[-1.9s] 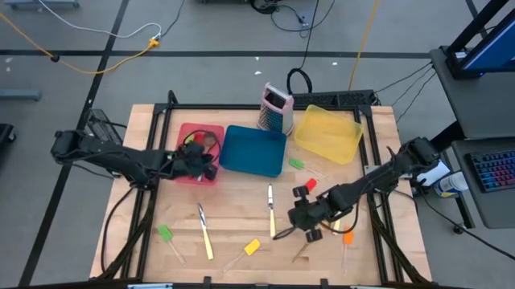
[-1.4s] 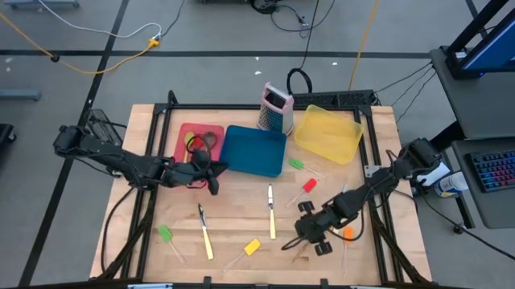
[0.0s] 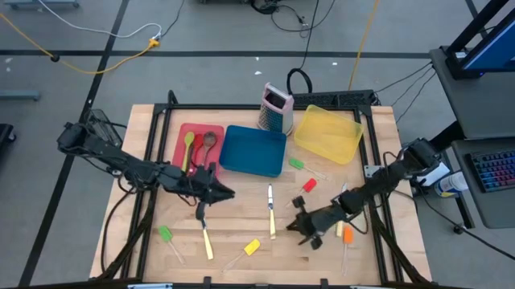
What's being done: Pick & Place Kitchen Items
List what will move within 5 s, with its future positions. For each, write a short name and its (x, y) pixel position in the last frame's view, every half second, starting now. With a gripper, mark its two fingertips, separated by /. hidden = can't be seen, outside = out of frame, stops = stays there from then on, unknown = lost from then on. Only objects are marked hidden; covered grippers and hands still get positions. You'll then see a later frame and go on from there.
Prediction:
copper spoon: hidden hidden (266, 186) (266, 186) (266, 186) (255, 174) (233, 161) (206, 152) (213, 151) (220, 150) (222, 149)
teal tray: (253, 151) (253, 151) (253, 151) (253, 151) (253, 151) (253, 151) (253, 151) (253, 151) (257, 152) (262, 154) (263, 154)
robot's left gripper: (235, 194)/(234, 196) (250, 198)/(249, 205) (262, 182)/(261, 192) (263, 180)/(262, 187) (261, 183)/(261, 184) (255, 185)/(255, 186) (222, 160)/(222, 160) (200, 159)/(201, 159) (214, 157)/(215, 157) (220, 156)/(222, 157) (219, 156)/(222, 157)
robot's right gripper: (286, 228)/(286, 228) (267, 196)/(267, 196) (266, 184)/(266, 183) (265, 184)/(266, 183) (265, 185)/(266, 182) (266, 202)/(266, 195) (271, 224)/(269, 217) stops

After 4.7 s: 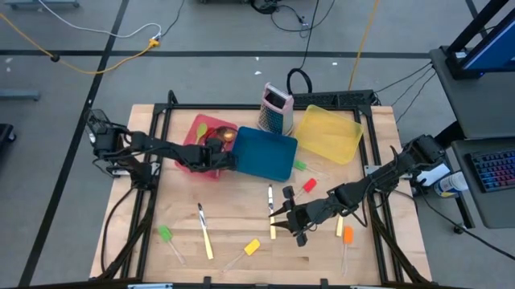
red spatula: (302, 193) (302, 193) (302, 193) (302, 193) (302, 193) hidden hidden hidden hidden hidden (275, 151)
robot's left gripper: (220, 156)/(222, 156) (218, 155)/(223, 156) (216, 150)/(220, 152) (222, 162)/(225, 165) (223, 172)/(226, 175) (223, 172)/(226, 176) (223, 172)/(226, 176) (223, 172)/(226, 176) (223, 172)/(226, 176) (225, 169)/(228, 173) (229, 169)/(231, 173)
robot's right gripper: (271, 224)/(269, 216) (271, 224)/(269, 216) (271, 223)/(269, 215) (274, 213)/(273, 204) (288, 202)/(289, 191) (309, 195)/(309, 186) (307, 190)/(306, 181) (312, 187)/(311, 181) (309, 183)/(309, 182) (290, 169)/(291, 167) (274, 150)/(275, 149)

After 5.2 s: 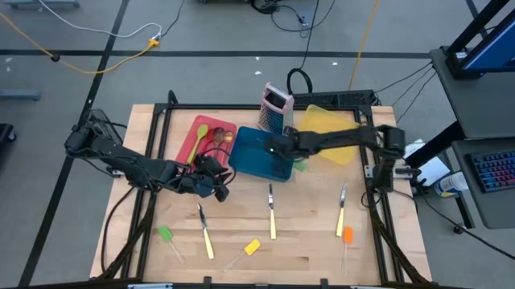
robot's right gripper: (278, 151)/(278, 150) (280, 149)/(281, 146) (275, 151)/(277, 144) (280, 168)/(283, 159) (300, 170)/(303, 162) (300, 166)/(303, 159) (301, 166)/(305, 159) (302, 169)/(305, 161) (295, 170)/(298, 162) (300, 168)/(304, 160) (300, 165)/(304, 159)

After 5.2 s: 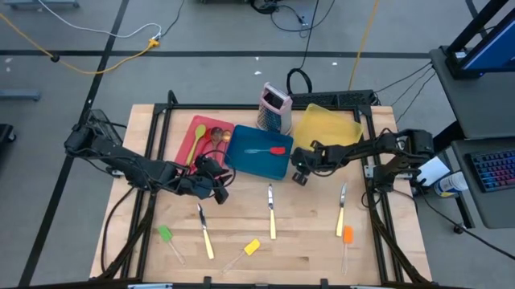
green spatula: hidden hidden hidden hidden (280, 169) (269, 151) stops
robot's left gripper: (230, 171)/(232, 175) (230, 171)/(232, 175) (230, 171)/(233, 175) (230, 171)/(233, 175) (230, 171)/(233, 175) (230, 171)/(233, 175) (230, 171)/(233, 175) (231, 172)/(233, 176) (230, 183)/(232, 187) (231, 197)/(232, 201) (247, 225)/(247, 231)
robot's right gripper: (302, 163)/(304, 159) (304, 161)/(304, 161) (305, 169)/(305, 169) (292, 175)/(292, 175) (262, 159)/(262, 159) (259, 144)/(259, 144) (258, 151)/(258, 149) (252, 163)/(253, 156) (260, 193)/(260, 185) (277, 217)/(277, 210) (284, 219)/(283, 212)

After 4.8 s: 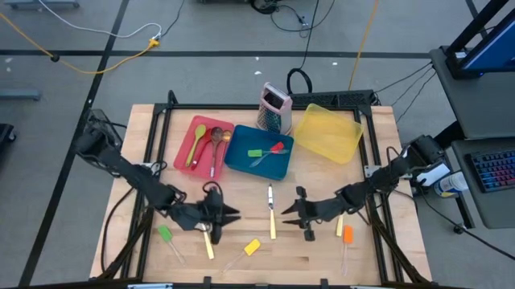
robot's left gripper: (240, 213)/(240, 218) (256, 235)/(256, 241) (258, 230)/(259, 236) (257, 234)/(257, 238) (256, 248)/(255, 253) (253, 238)/(252, 250) (251, 237)/(252, 249) (248, 243)/(249, 248) (251, 238)/(251, 238) (262, 188)/(262, 189) (274, 146)/(274, 147)
robot's right gripper: (283, 222)/(282, 215) (283, 213)/(283, 206) (283, 213)/(283, 206) (283, 213)/(283, 206) (283, 213)/(283, 206) (283, 213)/(283, 207) (283, 213)/(283, 207) (283, 213)/(283, 207) (283, 213)/(283, 207) (283, 211)/(283, 204) (283, 209)/(284, 202)

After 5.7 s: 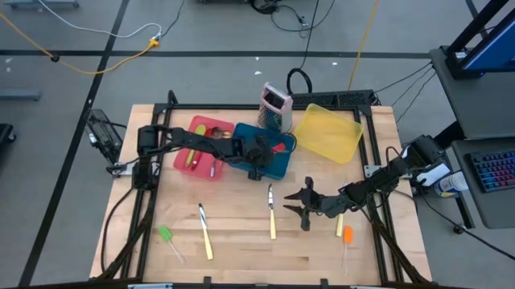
cream-handled knife: (206, 232) (206, 232) (206, 232) (206, 232) (206, 232) (205, 231) (216, 220) (229, 197) (238, 190) (246, 188) (254, 187)
robot's left gripper: (269, 156)/(268, 159) (265, 151)/(266, 158) (246, 167)/(249, 174) (225, 205)/(229, 211) (207, 233)/(214, 235) (200, 239)/(208, 240) (208, 231)/(210, 231) (225, 207)/(226, 208) (247, 191)/(248, 192) (269, 179)/(269, 182) (274, 184)/(275, 186)
robot's right gripper: (283, 206)/(284, 199) (281, 197)/(282, 191) (280, 190)/(281, 183) (277, 180)/(278, 173) (274, 168)/(276, 162) (272, 170)/(273, 163) (272, 171)/(273, 164) (275, 184)/(276, 177) (280, 206)/(280, 199) (285, 202)/(286, 195) (278, 189)/(279, 181)

